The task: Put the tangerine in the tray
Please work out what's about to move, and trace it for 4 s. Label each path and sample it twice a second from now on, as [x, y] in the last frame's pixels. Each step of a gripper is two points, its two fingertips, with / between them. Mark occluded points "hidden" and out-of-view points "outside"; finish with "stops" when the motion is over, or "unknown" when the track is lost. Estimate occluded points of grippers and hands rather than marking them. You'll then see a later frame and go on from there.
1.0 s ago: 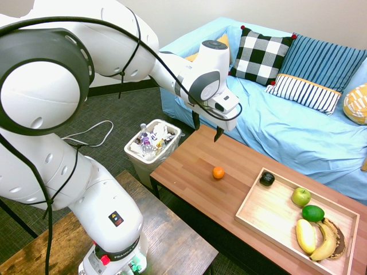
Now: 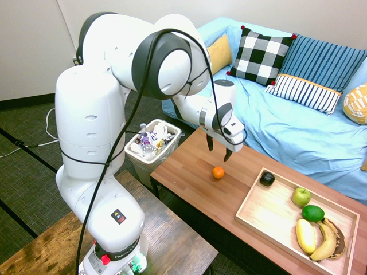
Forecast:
orange tangerine: [218, 172] [218, 172] [218, 172] [218, 172] [218, 173] [223, 175] [240, 188] [257, 200] [270, 209]
gripper: [226, 159]/[213, 149] [227, 174]/[214, 164] [227, 175]/[215, 165] [224, 176]/[212, 166] [224, 177]/[213, 168] [228, 173]/[221, 167] [264, 180]/[257, 173] [276, 208]/[269, 201] [273, 211]/[267, 203]

